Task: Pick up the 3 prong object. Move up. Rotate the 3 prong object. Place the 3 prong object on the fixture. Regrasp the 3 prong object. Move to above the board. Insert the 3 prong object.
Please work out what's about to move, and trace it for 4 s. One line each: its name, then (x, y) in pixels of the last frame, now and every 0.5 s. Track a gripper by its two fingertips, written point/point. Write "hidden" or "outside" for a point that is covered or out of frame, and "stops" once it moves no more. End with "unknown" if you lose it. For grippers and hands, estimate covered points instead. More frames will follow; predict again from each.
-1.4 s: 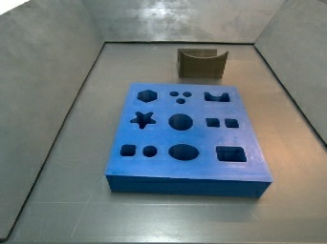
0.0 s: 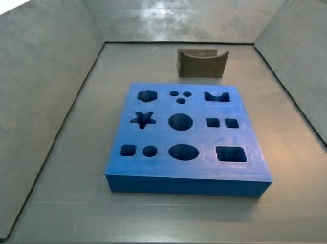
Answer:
red 3 prong object: hidden hidden (167, 0) (174, 16) (182, 37) (184, 58) (180, 70) (180, 72) (179, 73)
gripper: outside outside outside (184, 7)/(161, 2) (195, 38)/(177, 33) (193, 64)/(178, 57) (186, 71)/(174, 64) (190, 72)/(178, 65) (185, 86)/(175, 77)

